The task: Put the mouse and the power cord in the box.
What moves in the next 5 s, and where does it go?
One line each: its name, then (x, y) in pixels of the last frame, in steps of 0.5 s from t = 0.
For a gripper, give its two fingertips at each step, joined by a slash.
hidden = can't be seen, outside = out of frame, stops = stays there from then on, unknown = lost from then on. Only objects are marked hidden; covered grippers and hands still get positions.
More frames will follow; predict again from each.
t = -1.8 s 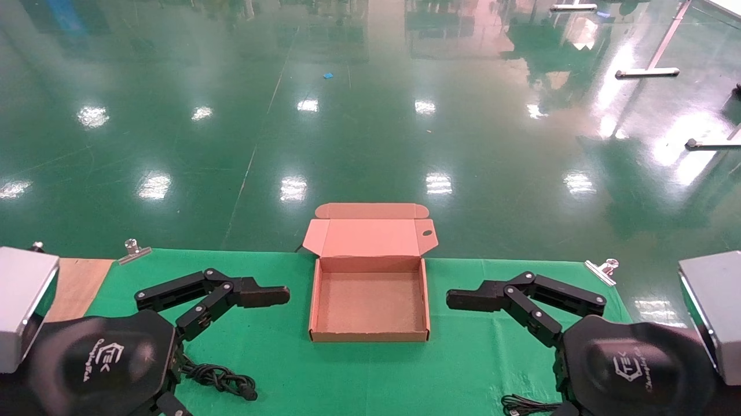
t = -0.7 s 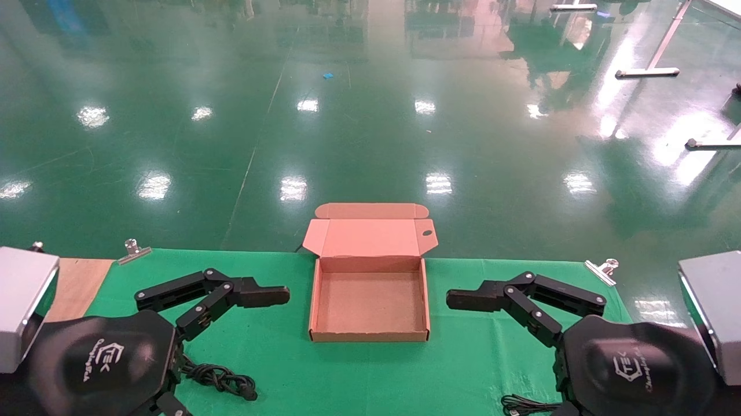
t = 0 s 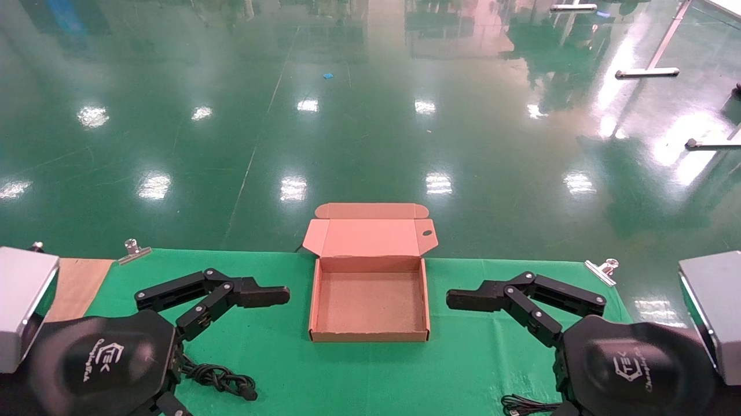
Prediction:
black wired mouse: (553, 411) (553, 411) (553, 411) (553, 411) (553, 411) (553, 411) (553, 411) (553, 411) (553, 411) (553, 410) (547, 397)
robot's left gripper: (274, 414)/(277, 309) outside/(278, 317) outside/(267, 371) outside/(238, 363) (204, 405)/(229, 357) (199, 397)/(223, 353) (201, 378)/(220, 336) (195, 392)/(214, 348) (200, 387)/(216, 347) (205, 384)/(216, 358) (206, 374)/(211, 363)
robot's right gripper: outside/(455, 330) outside/(452, 337) outside/(473, 394) outside/(557, 393) outside/(555, 367) outside/(533, 373) outside/(529, 379) outside/(534, 387) outside/(539, 391) outside/(539, 400) outside/(539, 407)

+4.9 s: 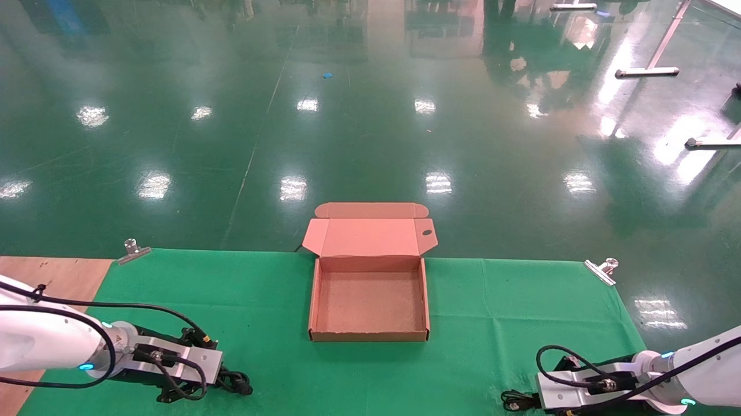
black bundled power cord: (207, 374) (229, 339) (250, 303) (301, 231) (318, 234) (339, 245) (367, 279) (375, 290) (376, 297) (376, 304) (377, 305)
black wired mouse: (553, 409) (521, 350) (489, 290) (424, 272) (454, 266) (488, 269) (519, 297) (513, 303) (459, 295) (406, 287) (395, 292)
robot's left gripper: (206, 378)/(211, 364) (220, 357)/(224, 347) (263, 302)/(266, 292) (305, 240)/(306, 230) (315, 231)/(316, 222) (340, 242)/(340, 234) (370, 279)/(370, 270) (376, 284)/(374, 271) (362, 279)/(353, 254) (302, 273)/(283, 235) (257, 279)/(235, 238)
robot's right gripper: outside/(540, 407) (533, 378)/(532, 373) (487, 294)/(486, 289) (419, 249)/(418, 246) (416, 240)/(416, 236) (472, 250)/(472, 246) (511, 260)/(511, 256) (508, 268)/(508, 264) (460, 257)/(460, 253) (393, 259)/(393, 255) (378, 275)/(378, 272)

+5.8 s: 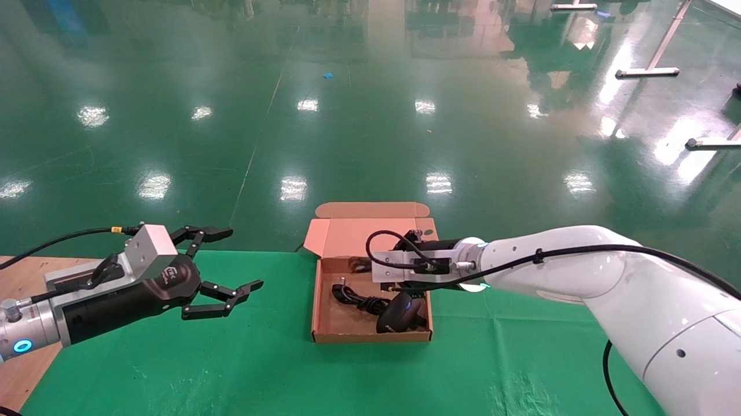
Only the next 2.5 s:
robot's left gripper: (254, 280)/(232, 239) (260, 280)/(238, 237) (275, 281)/(254, 232) (284, 297)/(267, 238) (284, 342)/(275, 263) (275, 411)/(277, 306)
robot's right gripper: (385, 275)/(384, 270) (385, 286)/(385, 269) (375, 314)/(382, 277) (377, 326)/(393, 277) (401, 348)/(417, 284) outside/(452, 325)

